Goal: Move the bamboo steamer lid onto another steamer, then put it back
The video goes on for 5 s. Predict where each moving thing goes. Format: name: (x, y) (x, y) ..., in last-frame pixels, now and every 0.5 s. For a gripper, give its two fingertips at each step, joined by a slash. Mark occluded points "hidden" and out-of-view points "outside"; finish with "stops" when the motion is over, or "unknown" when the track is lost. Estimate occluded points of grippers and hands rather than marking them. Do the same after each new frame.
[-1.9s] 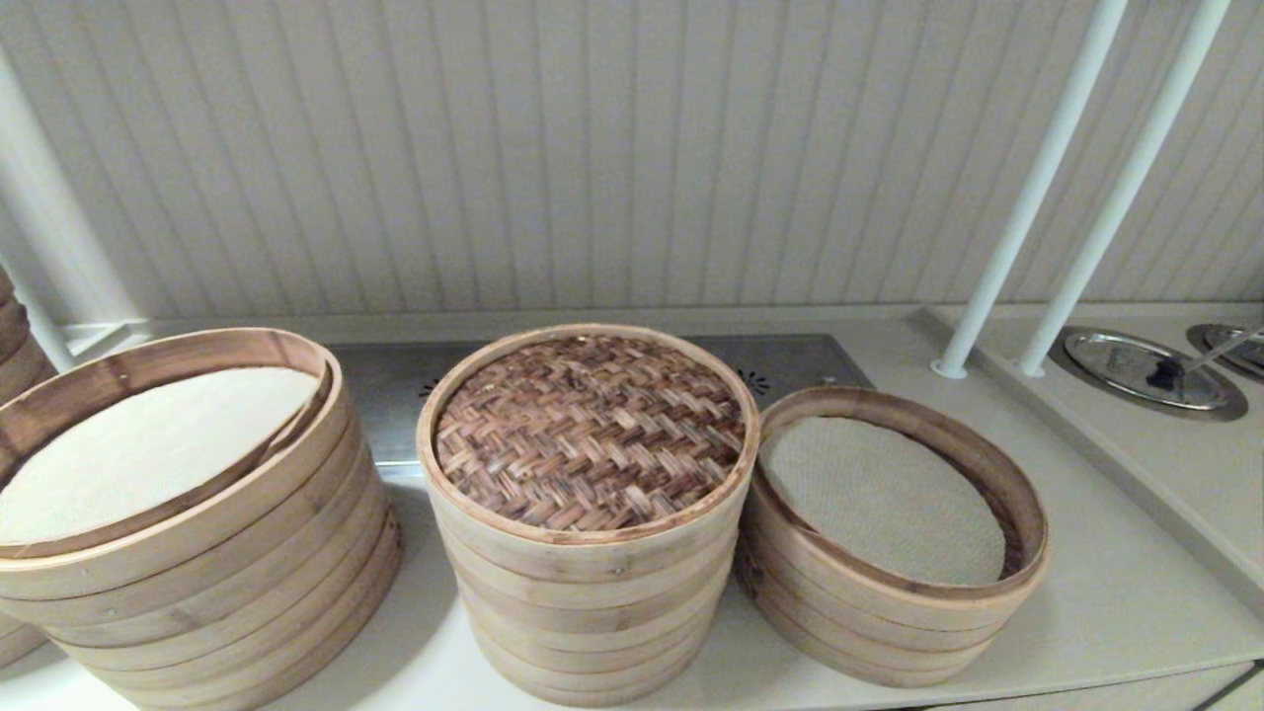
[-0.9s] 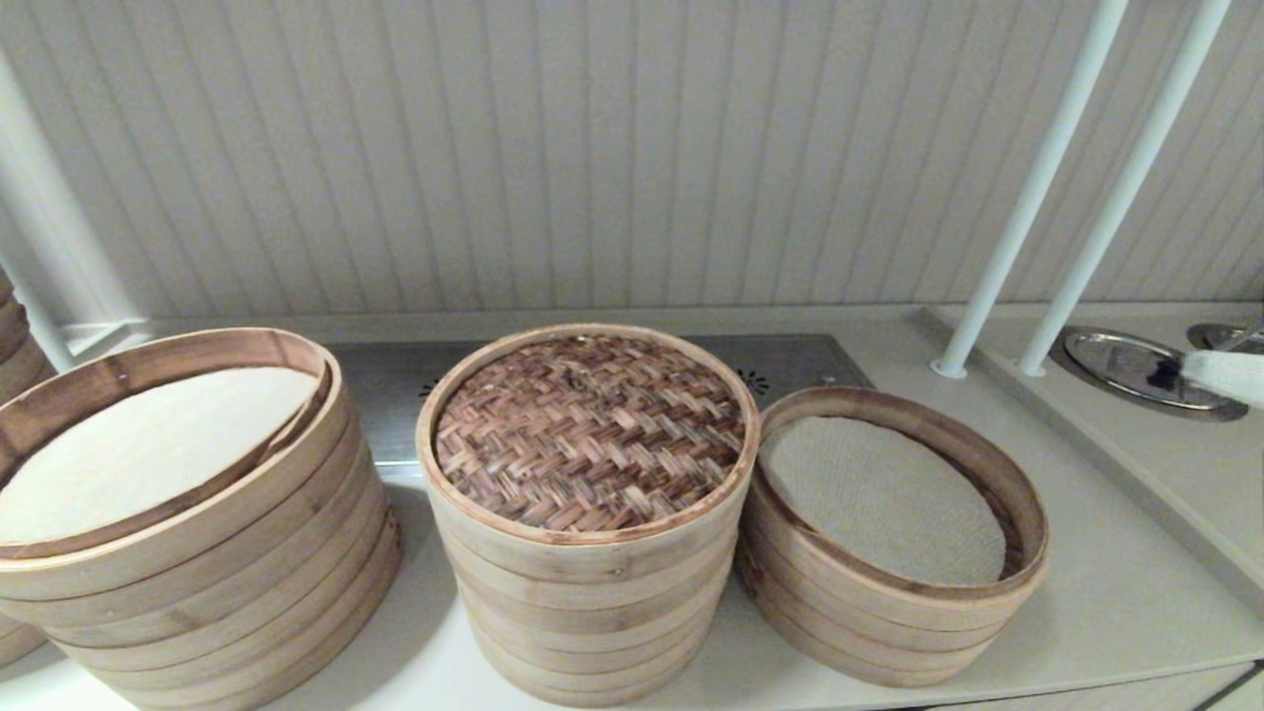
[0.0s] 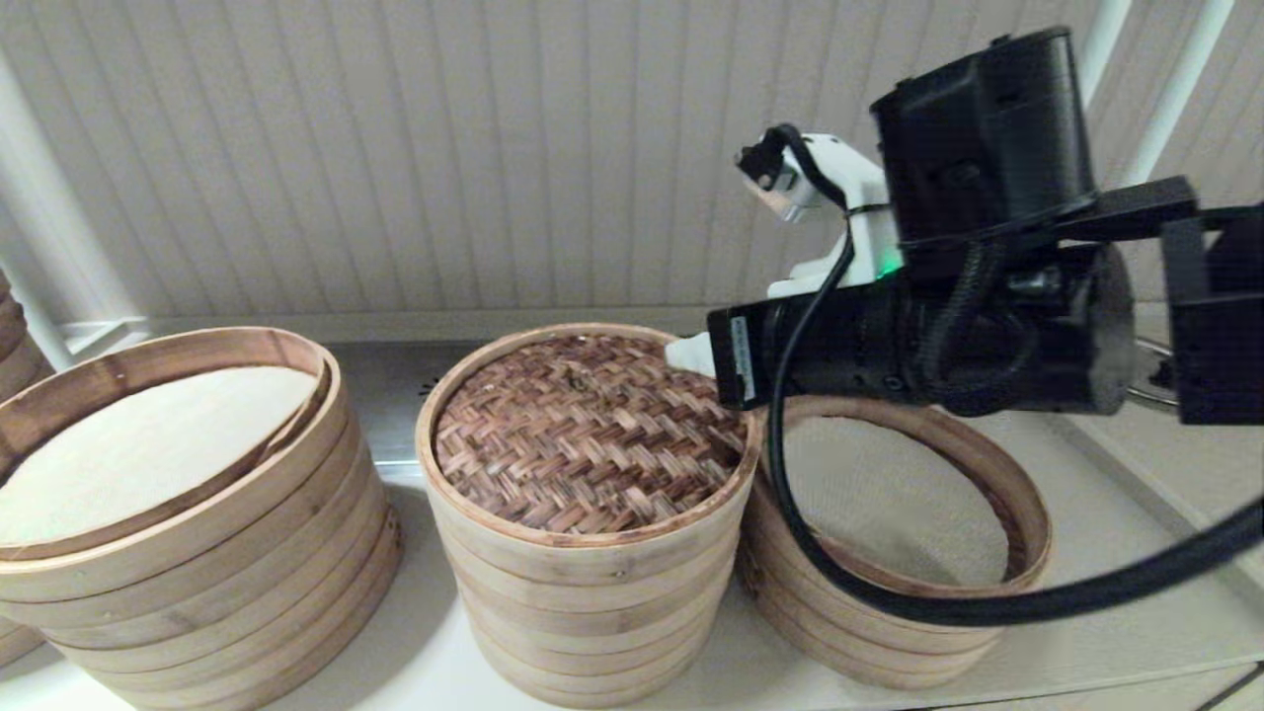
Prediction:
woven bamboo steamer lid: (589, 448) (589, 448) (589, 448) (589, 448) (591, 446) (609, 412) (689, 372) (815, 369) (930, 403) (953, 439) (949, 453)
robot's right gripper: (667, 352)/(713, 339) (574, 364)/(657, 339) (542, 400)/(637, 365) (565, 385)/(612, 369) (591, 369)/(595, 368) (605, 330)/(610, 329) (666, 282)/(670, 280) (798, 273)/(803, 273) (906, 326)/(911, 325) (933, 353)/(937, 352) (935, 370)/(939, 369)

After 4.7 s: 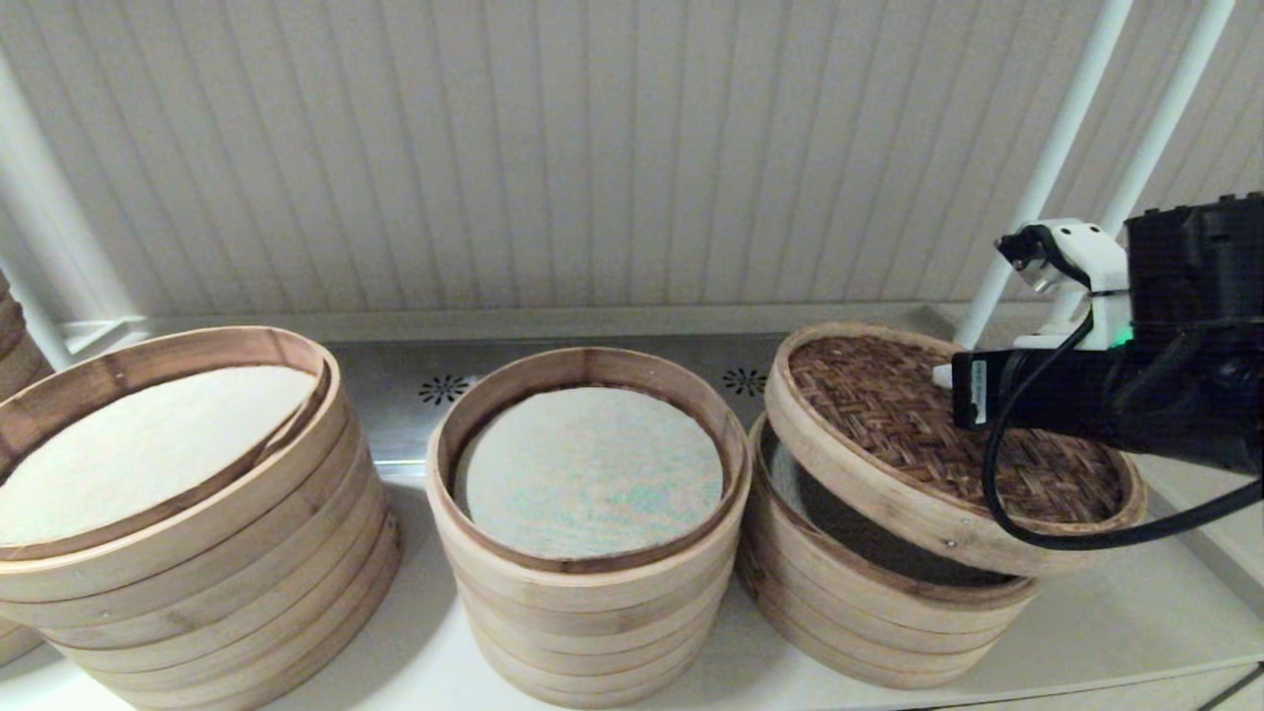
woven bamboo steamer lid: (950, 448) (948, 456) (912, 452) (912, 467) (912, 478) stops
robot's right gripper: (938, 369)/(942, 369) (927, 378)/(932, 377) (904, 383)/(909, 382) (899, 399)/(903, 399) (905, 417)/(909, 416) (916, 417)/(920, 416) (911, 429)/(915, 428) (906, 432)/(920, 431) (891, 409)/(962, 402) (984, 420)/(1046, 415) outside

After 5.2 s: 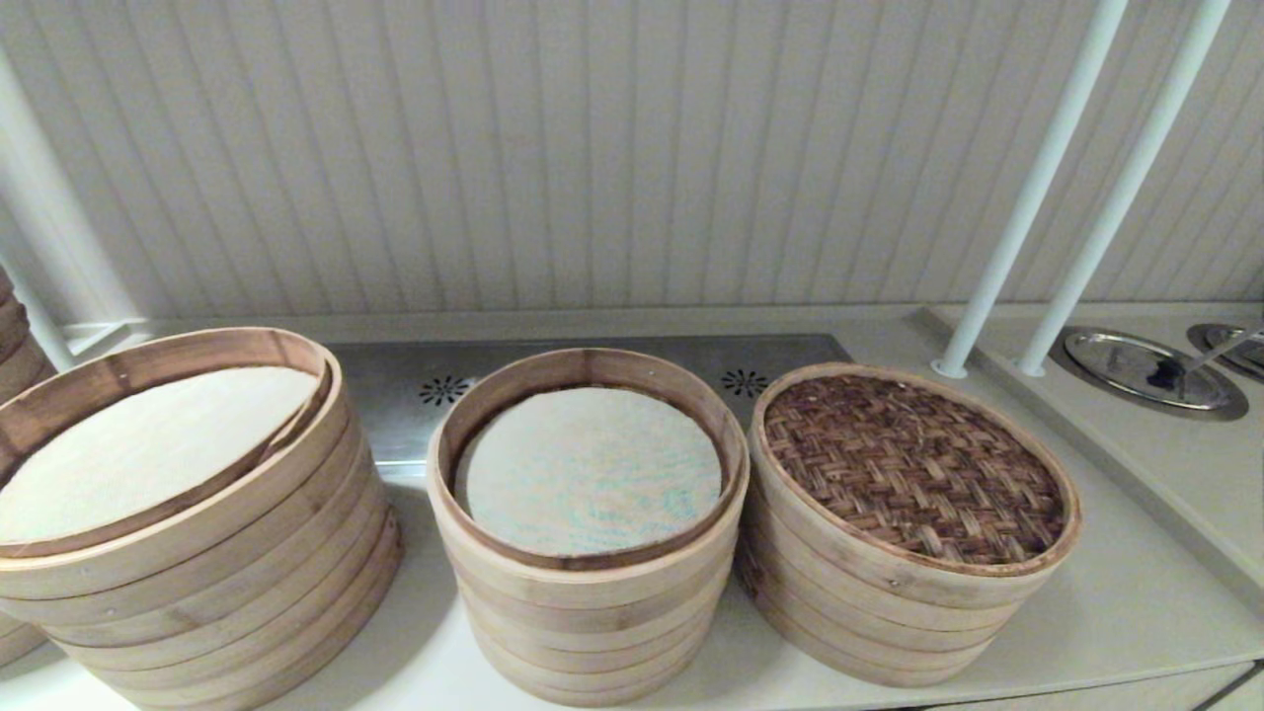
robot's right gripper: outside outside outside outside outside outside outside outside outside (1207, 464)/(1212, 465) (1075, 428)/(1081, 428)

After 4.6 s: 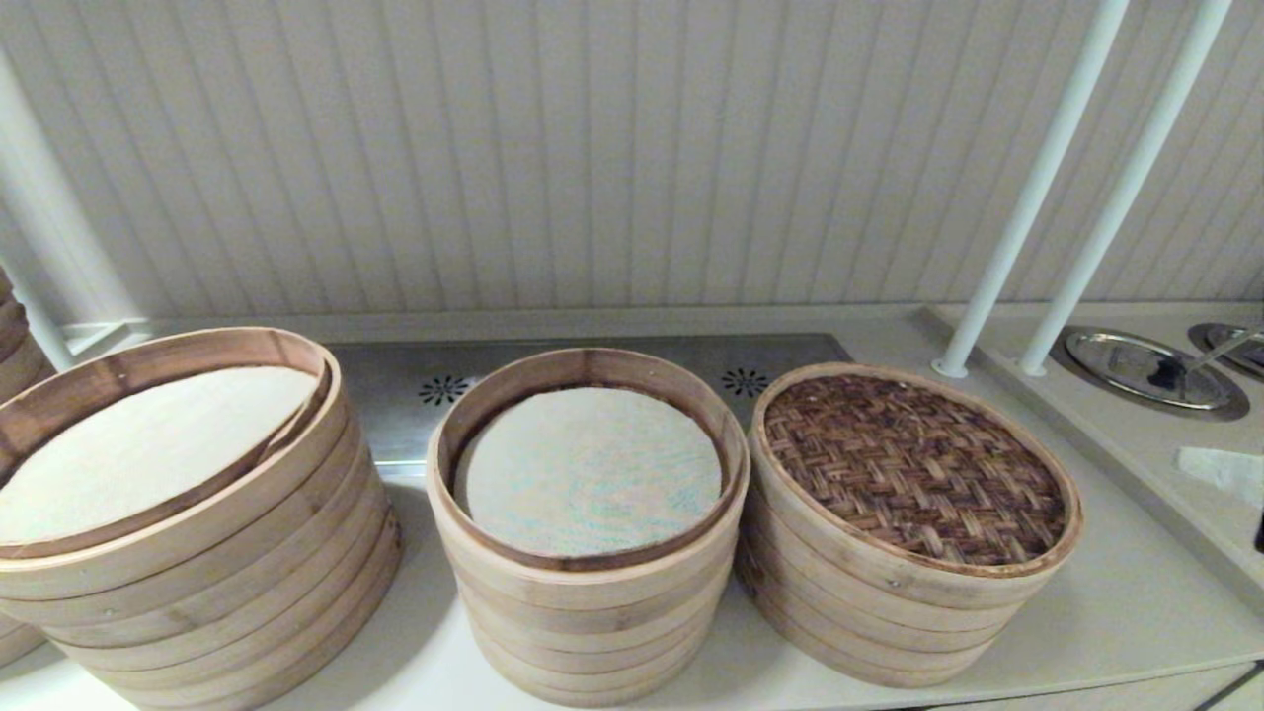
robot's right gripper: (1165, 455)/(1170, 455) (1058, 427)/(1063, 427) (1024, 386)/(1029, 387) (1008, 400)/(1012, 401) (953, 398)/(1020, 404) (893, 406)/(983, 411) (865, 419)/(961, 422) (859, 420)/(960, 420) (856, 419)/(958, 416) (873, 425)/(924, 422) (889, 426)/(894, 426)

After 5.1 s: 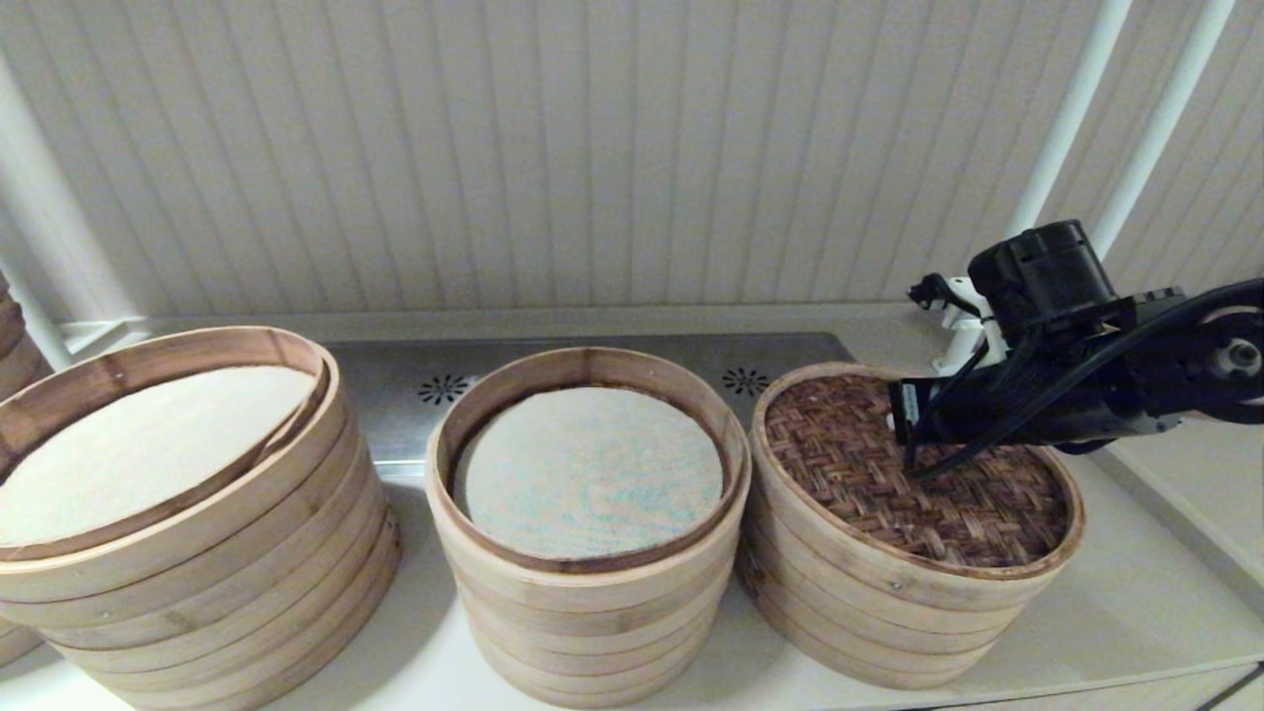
woven bamboo steamer lid: (912, 488) (911, 481) (918, 460) (932, 431) (908, 403) (867, 377) (826, 352) (750, 354) (685, 360) (638, 369) (608, 388)
robot's right gripper: (890, 426)/(894, 426) (892, 414)/(897, 414) (900, 388)/(905, 388) (915, 357)/(920, 357) (929, 321)/(935, 321) (901, 273)/(907, 273) (805, 270)/(810, 269) (724, 272)/(729, 271) (665, 282)/(670, 281) (618, 291)/(623, 290) (589, 314)/(593, 313)

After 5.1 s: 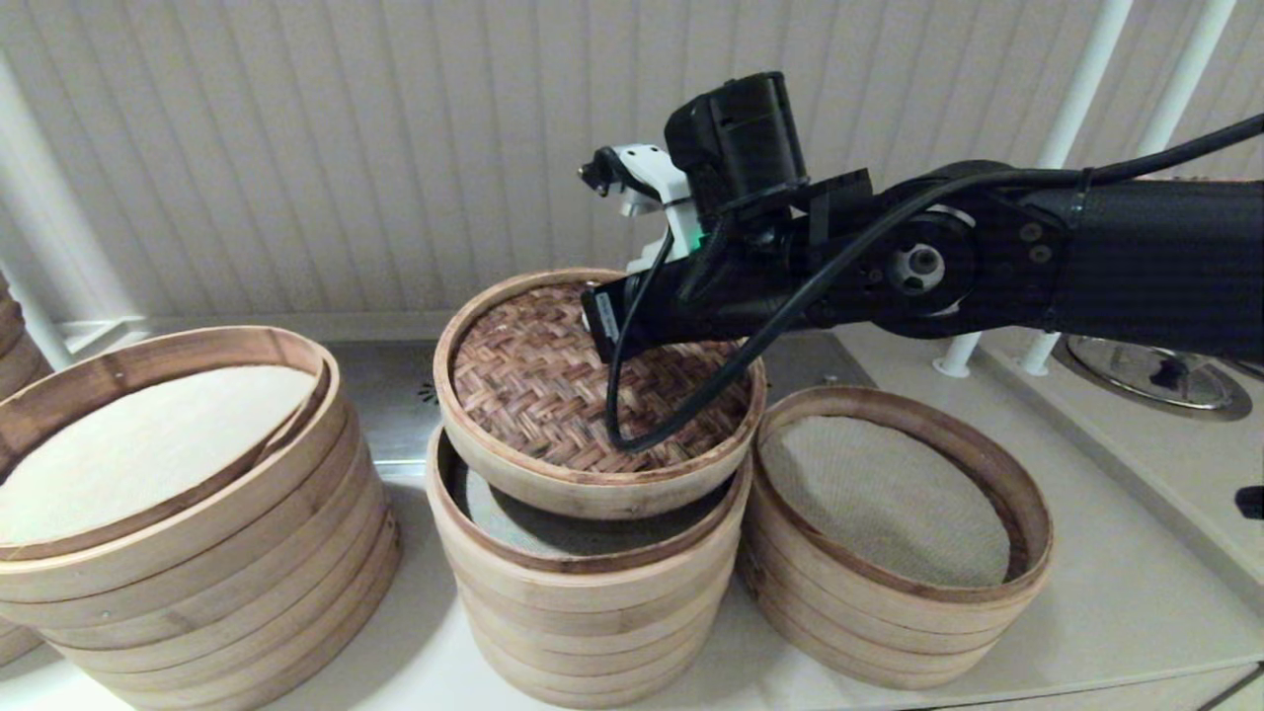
woven bamboo steamer lid: (600, 393) (600, 398) (600, 400) (600, 399) (597, 402) (595, 406) (596, 425) (596, 431) (592, 437) (587, 443) (585, 446)
robot's right gripper: (587, 317)/(592, 315) (570, 333)/(574, 331) (570, 331)/(574, 329) (572, 320)/(577, 319) (574, 307)/(578, 306) (577, 325)/(581, 323) (579, 342)/(583, 340) (573, 347)/(578, 345) (571, 360)/(575, 358) (565, 370)/(569, 368) (554, 381)/(585, 365)

